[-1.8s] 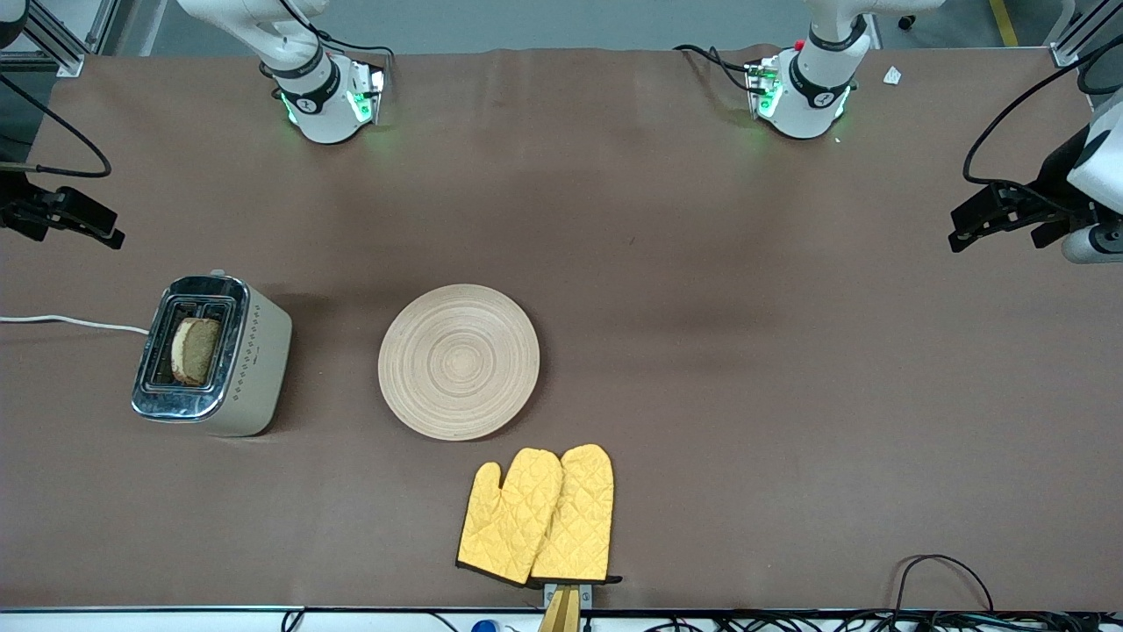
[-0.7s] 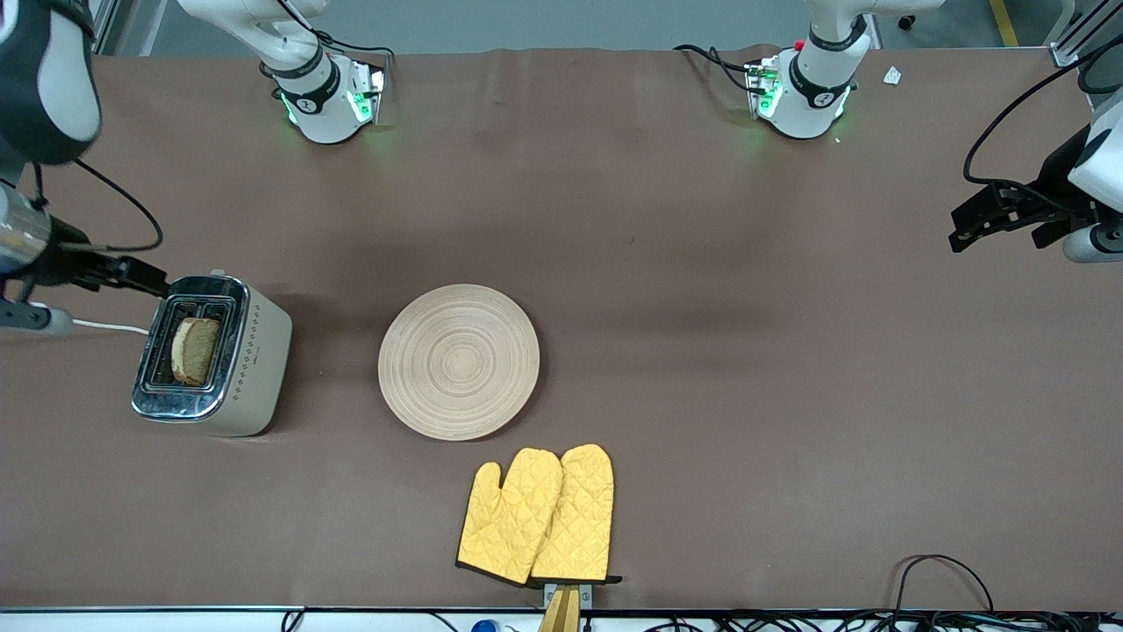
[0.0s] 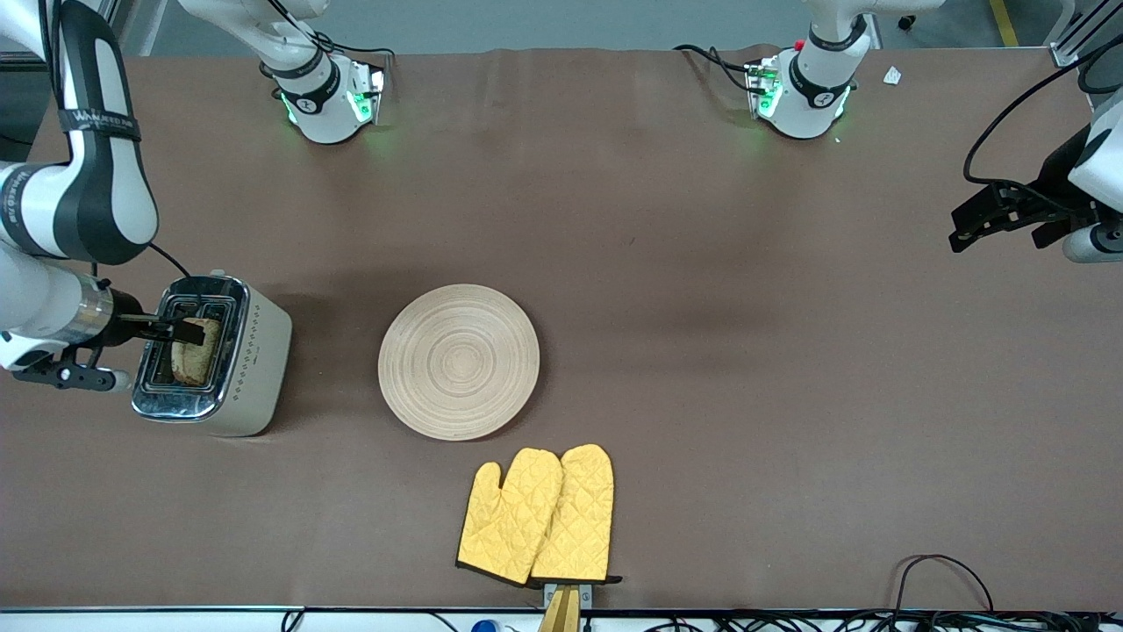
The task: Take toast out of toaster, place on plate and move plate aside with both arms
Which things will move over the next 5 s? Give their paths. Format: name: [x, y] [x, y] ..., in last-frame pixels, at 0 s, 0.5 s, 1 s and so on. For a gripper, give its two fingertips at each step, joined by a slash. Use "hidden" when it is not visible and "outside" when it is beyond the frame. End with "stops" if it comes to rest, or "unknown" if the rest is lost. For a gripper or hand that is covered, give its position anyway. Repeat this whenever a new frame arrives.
slice of toast: [195, 349] [195, 349] [195, 351] [221, 348] [302, 351] [426, 354] [454, 347] [430, 348] [412, 349] stops
robot's left gripper: [957, 245]/[1032, 242] [957, 245]/[1032, 242] [956, 245]/[1032, 242] [954, 245]/[1030, 242] [952, 245]/[1028, 242] [953, 246]/[1029, 242] [953, 246]/[1029, 242] [953, 246]/[1029, 242] [947, 252]/[1022, 248] [940, 256]/[1014, 253] [852, 286]/[914, 288]
robot's right gripper: [142, 331]/[197, 338] [170, 336]/[195, 339] [177, 338]/[181, 339] [139, 320]/[144, 321] [265, 338]/[269, 338] [424, 332]/[427, 332] [431, 336]/[434, 337] [405, 336]/[407, 336] [370, 338]/[373, 339] [382, 340]/[384, 340] [369, 338]/[391, 342]

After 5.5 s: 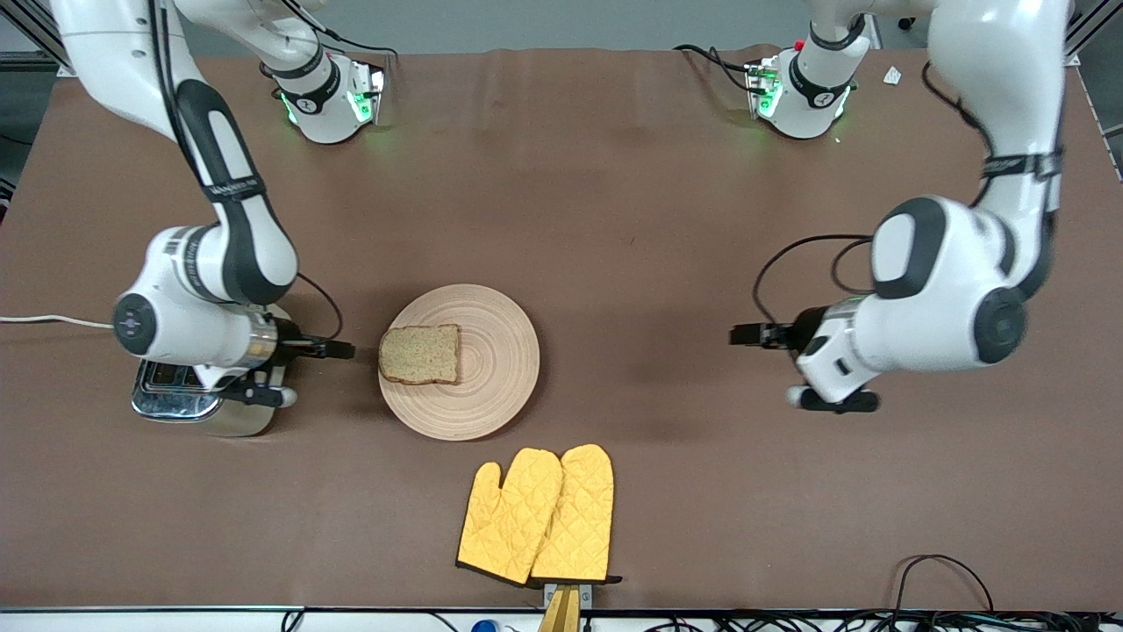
slice of toast: [421, 355] [421, 355] [421, 355] [421, 355] [421, 355] [422, 355] [425, 355] [472, 355] [563, 356] [686, 358] [747, 357]
round wooden plate: [458, 362] [458, 362] [458, 362] [458, 362] [458, 362] [458, 362] [460, 365] [509, 367] [600, 371] [726, 373] [788, 369]
robot's left gripper: [735, 337]/[782, 341] [626, 367]/[664, 366] [546, 369]/[577, 365] [521, 363]/[551, 367] [506, 357]/[534, 366] [512, 362]/[524, 367] [516, 371]/[519, 372] [550, 387]/[553, 388] [653, 386]/[654, 388] [798, 388]/[799, 390] [856, 381]/[856, 382]
robot's right gripper: [311, 346]/[352, 351] [183, 326]/[234, 332] [69, 248]/[136, 253] [55, 229]/[125, 233] stops

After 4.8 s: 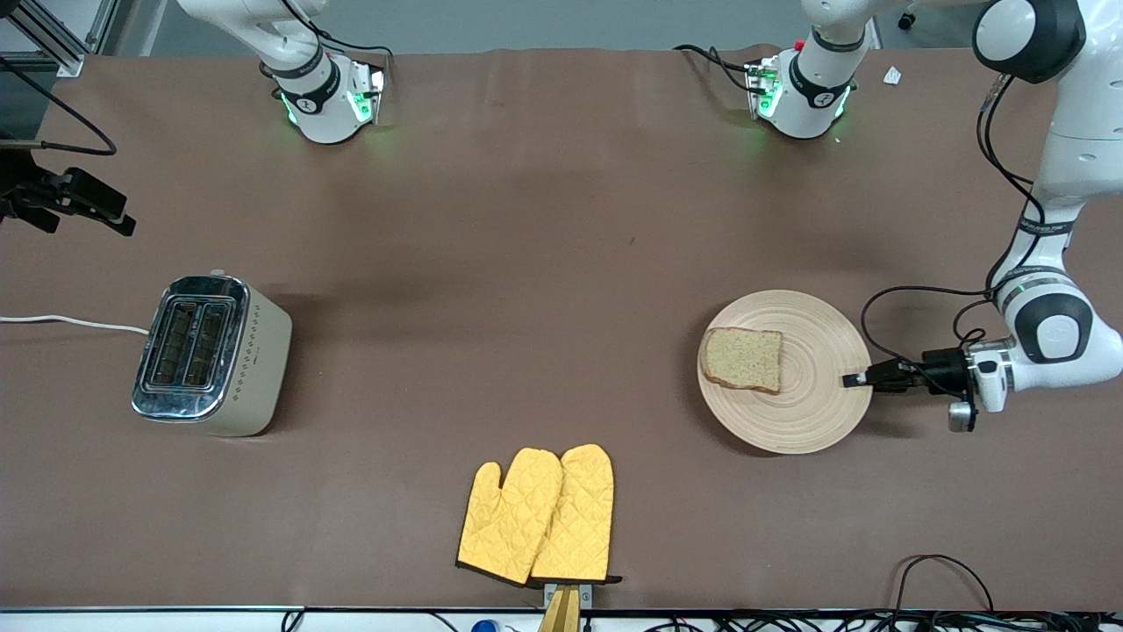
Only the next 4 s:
robot's left gripper: [846, 383]/[847, 384] [856, 377]/[856, 379] [907, 375]/[921, 391] [950, 380]/[991, 401] [933, 317]/[998, 337] [902, 263]/[977, 277] [920, 256]/[997, 270] [935, 254]/[1014, 266] [928, 254]/[1005, 263]

